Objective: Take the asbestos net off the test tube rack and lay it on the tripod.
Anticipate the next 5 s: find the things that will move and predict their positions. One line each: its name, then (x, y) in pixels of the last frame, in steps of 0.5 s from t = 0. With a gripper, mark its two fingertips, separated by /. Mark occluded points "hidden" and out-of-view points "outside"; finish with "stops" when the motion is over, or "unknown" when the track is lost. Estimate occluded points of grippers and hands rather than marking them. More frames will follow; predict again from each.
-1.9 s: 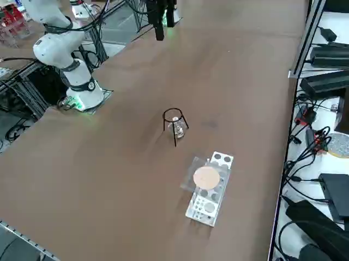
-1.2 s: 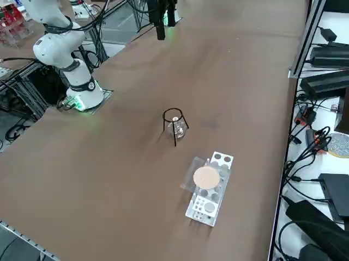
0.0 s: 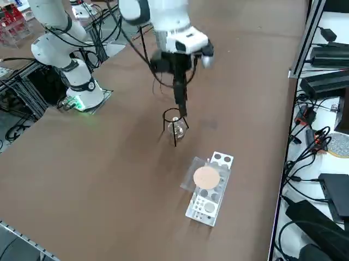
square wire gauze asbestos net: (206, 177) (206, 177) (206, 177) (206, 177) (206, 177) (206, 177) (206, 177) (206, 177) (206, 177) (203, 174) (198, 164)
gripper: (183, 115)/(184, 100) (190, 136)/(178, 124) (200, 141)/(180, 136) (197, 150)/(178, 150) (196, 157)/(177, 157) (197, 166)/(179, 167) (200, 171)/(183, 172) (200, 174)/(186, 175) (196, 176)/(192, 176) (196, 175)/(195, 175) (186, 158)/(186, 158)

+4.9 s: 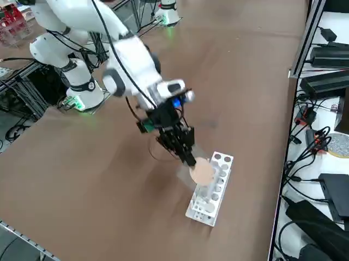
square wire gauze asbestos net: (201, 171) (189, 144) (177, 116) (175, 100) (181, 98) (178, 106) (168, 107) (170, 108) (171, 110) (171, 111) (170, 113)
gripper: (190, 165)/(190, 165) (175, 133)/(174, 133) (164, 107)/(164, 106) (174, 82)/(174, 82) (181, 88)/(181, 88) (177, 97)/(177, 97) (171, 99)/(171, 99) (175, 99)/(175, 99) (174, 102)/(174, 102) (173, 103)/(173, 103) (172, 105)/(172, 105)

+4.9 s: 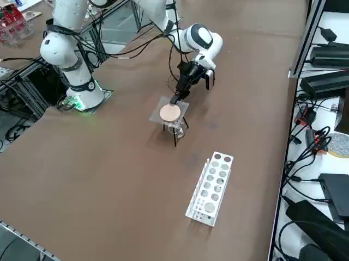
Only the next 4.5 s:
gripper: (172, 104)/(172, 105) (171, 104)/(172, 106) (171, 103)/(172, 108) (174, 97)/(176, 106) (186, 79)/(188, 86) (192, 56)/(196, 59) (189, 42)/(197, 40) (190, 30)/(200, 21) (176, 32)/(187, 21) (160, 36)/(170, 25)

